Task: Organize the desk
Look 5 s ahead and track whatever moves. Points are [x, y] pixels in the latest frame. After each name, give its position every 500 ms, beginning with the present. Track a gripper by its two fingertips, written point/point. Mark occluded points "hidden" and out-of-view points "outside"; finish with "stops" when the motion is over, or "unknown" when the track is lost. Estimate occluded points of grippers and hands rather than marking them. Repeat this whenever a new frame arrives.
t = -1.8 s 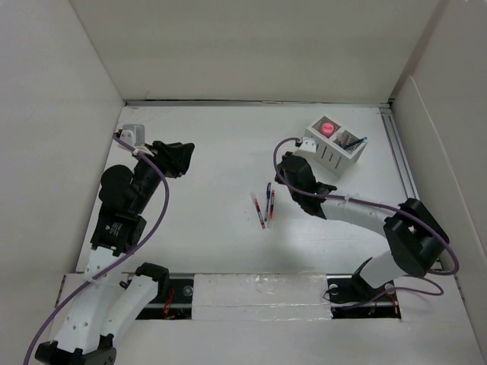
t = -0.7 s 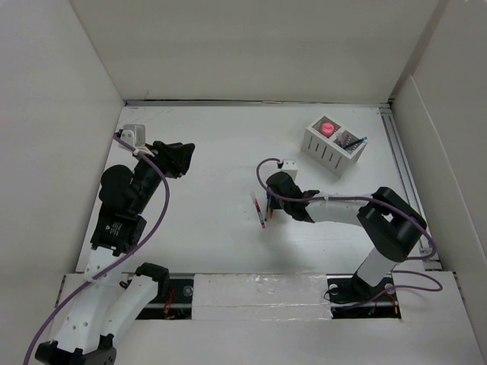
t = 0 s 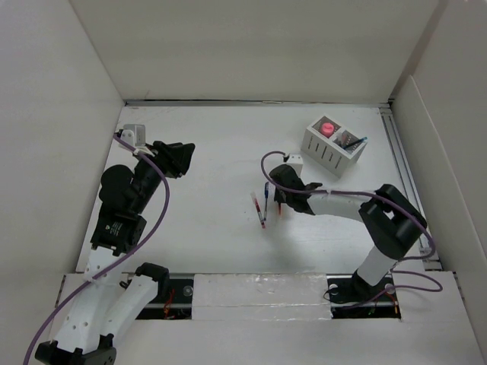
orange pen: [279, 202] [341, 135] hidden hidden hidden [355, 135] [355, 135] [355, 135] hidden hidden hidden
blue capped pen: [266, 202] [266, 202] [266, 202] [266, 202] [266, 202] [267, 202] [270, 202] [273, 202] [306, 166] hidden hidden
robot's right gripper: [280, 192]/[280, 192] [352, 122]/[352, 122] [383, 112]/[383, 112] [363, 118]/[364, 119] [353, 105]/[358, 109] [262, 158]/[266, 158] [263, 184]/[273, 184] [272, 186]/[273, 186] [294, 164]/[296, 164] [366, 110]/[367, 111] [377, 108]/[379, 110]

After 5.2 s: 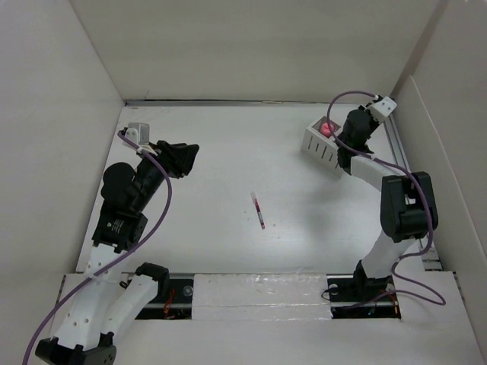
robot's right gripper: [373, 113]/[374, 114] [351, 109]/[365, 119] [317, 126]/[317, 126] [357, 120]/[357, 120] [375, 99]/[382, 107] [365, 119]/[373, 127] [366, 127]/[371, 132] [367, 124]/[372, 131] [378, 134]/[383, 141] [379, 140]/[383, 145] [375, 136]/[379, 142]

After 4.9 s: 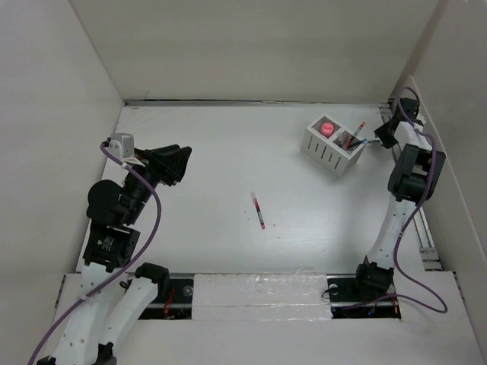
blue capped pen: [362, 143] [362, 142] [363, 140] [386, 97] hidden hidden hidden hidden [345, 132] stops
red pen: [258, 211] [258, 211] [258, 211] [258, 211] [258, 211] [258, 211] [258, 211] [258, 211] [258, 211] [258, 211] [290, 176]
robot's right gripper: [378, 138]/[382, 144] [371, 140]/[372, 141] [370, 141]/[370, 141] [399, 81]/[399, 81] [376, 109]/[376, 110] [364, 118]/[365, 118] [351, 124]/[355, 126] [350, 114]/[351, 114] [257, 180]/[267, 178] [252, 197]/[260, 195] [263, 187]/[263, 187]

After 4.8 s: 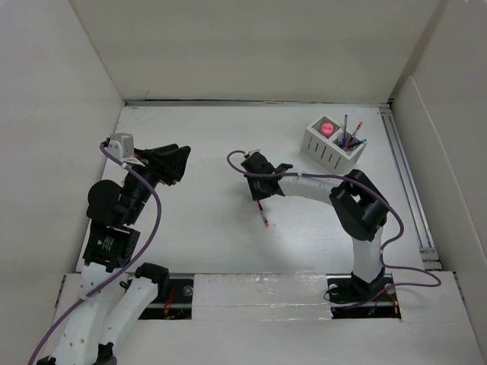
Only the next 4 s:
red pen: [261, 208] [324, 140] hidden hidden hidden hidden [341, 138] hidden [340, 138]
robot's left gripper: [178, 144]/[189, 145] [179, 144]/[190, 146] [179, 144]/[190, 146] [180, 144]/[191, 145] [180, 144]/[191, 145] [181, 144]/[192, 146] [183, 144]/[194, 146] [184, 144]/[195, 145] [181, 143]/[201, 146]
robot's right gripper: [256, 196]/[256, 196] [325, 114]/[325, 114] [370, 113]/[370, 113] [369, 118]/[369, 118] [354, 124]/[354, 124] [347, 126]/[347, 126] [327, 137]/[331, 139] [333, 126]/[334, 127] [255, 169]/[270, 164]

